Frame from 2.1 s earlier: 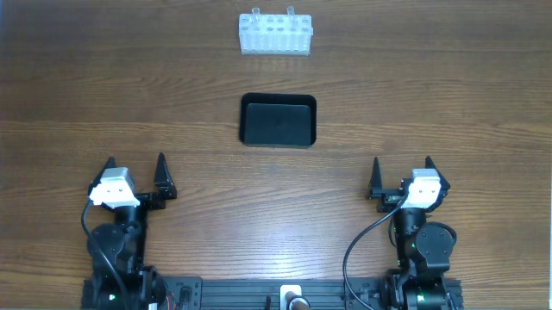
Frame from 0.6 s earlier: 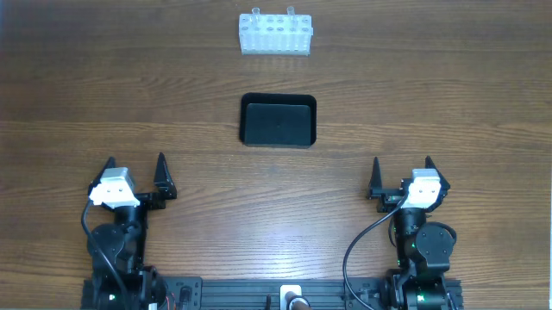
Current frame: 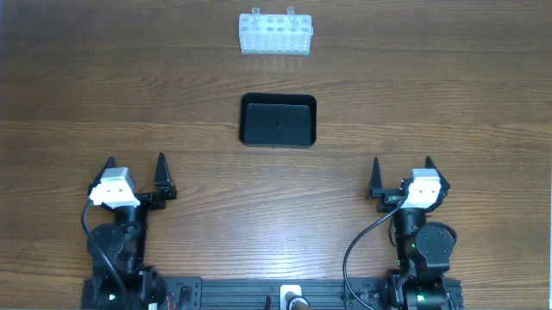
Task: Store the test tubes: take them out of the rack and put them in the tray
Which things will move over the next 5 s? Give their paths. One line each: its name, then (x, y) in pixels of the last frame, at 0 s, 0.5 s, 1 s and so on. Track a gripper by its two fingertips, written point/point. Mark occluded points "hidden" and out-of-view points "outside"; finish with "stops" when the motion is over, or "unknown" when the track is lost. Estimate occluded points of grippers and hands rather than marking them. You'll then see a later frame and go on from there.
left gripper: (112, 157)/(161, 152) (96, 131)/(151, 126) (113, 62)/(169, 60) (191, 21)/(238, 24) (220, 18)/(262, 20) (238, 16)/(276, 17) (240, 12)/(276, 13) (245, 20)/(271, 21) (254, 21)/(261, 21) (254, 20)/(262, 20) (253, 14)/(260, 14)

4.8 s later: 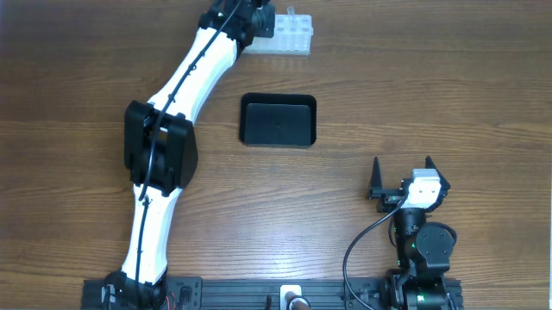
clear test tube: hidden (254, 20) (244, 21) (247, 88) (252, 108) (255, 120) (257, 124) (259, 125) (263, 125) (260, 124) (258, 124)
left gripper: (254, 17)/(262, 17) (249, 7)/(257, 7) (239, 5)/(247, 5) (241, 68)/(250, 68) (247, 89)/(255, 88) (250, 102)/(258, 101) (252, 106)/(260, 105) (253, 107)/(261, 106) (251, 108)/(267, 107) (248, 66)/(270, 66) (245, 25)/(273, 26)

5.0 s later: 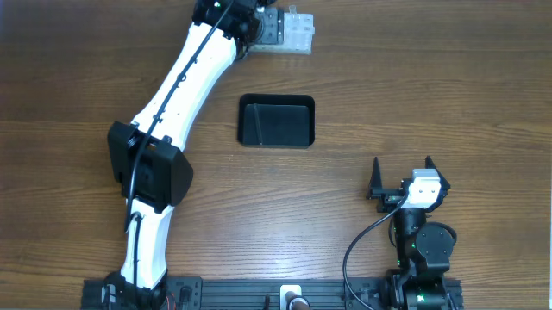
clear test tube: hidden hidden hidden hidden hidden hidden hidden (247, 15) (253, 57) (258, 100) (259, 116)
left gripper: (245, 25)/(273, 26) (248, 13)/(276, 14) (248, 9)/(273, 10) (254, 11)/(263, 12) (255, 11)/(263, 12) (253, 9)/(260, 10) (248, 6)/(256, 6) (243, 2)/(252, 2) (247, 40)/(256, 39) (252, 80)/(260, 80) (253, 96)/(261, 95)

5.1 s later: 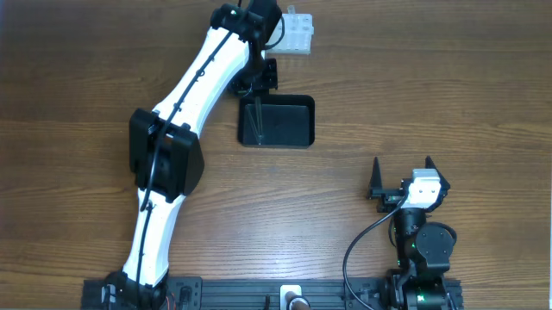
left gripper: (254, 98)/(261, 97) (255, 102)/(263, 102) (256, 104)/(264, 103) (254, 103)/(266, 102) (251, 101)/(268, 100) (242, 69)/(270, 67) (216, 23)/(258, 20) (157, 22)/(218, 13) (110, 51)/(175, 42) (74, 100)/(128, 98) (83, 141)/(135, 138)

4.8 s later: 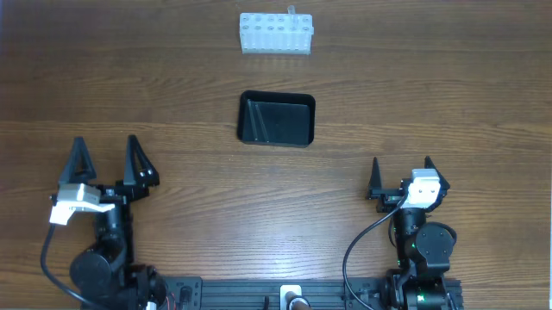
left gripper: (78, 137)/(132, 135) (91, 146)/(139, 141) (90, 154)/(139, 145) (90, 161)/(139, 148) (90, 164)/(139, 150) (90, 164)/(139, 150) (90, 164)/(139, 150) (90, 164)/(139, 150) (90, 164)/(139, 150) (100, 160)/(149, 151) (108, 157)/(158, 152)

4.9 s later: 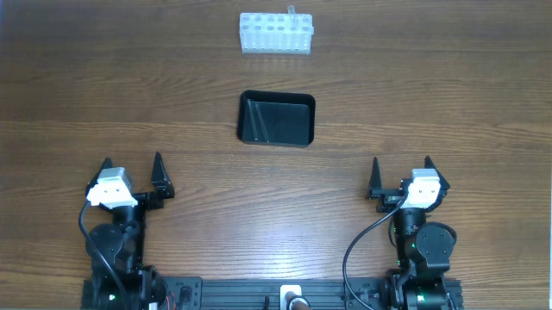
right gripper: (375, 157)/(427, 156) (377, 156)/(430, 155) (379, 155)/(433, 154) (369, 122)/(427, 120) (351, 67)/(415, 65) (324, 38)/(387, 34) (292, 24)/(348, 18) (278, 15)/(327, 10) (277, 18)/(318, 13) (280, 19)/(311, 16) (285, 19)/(303, 17)

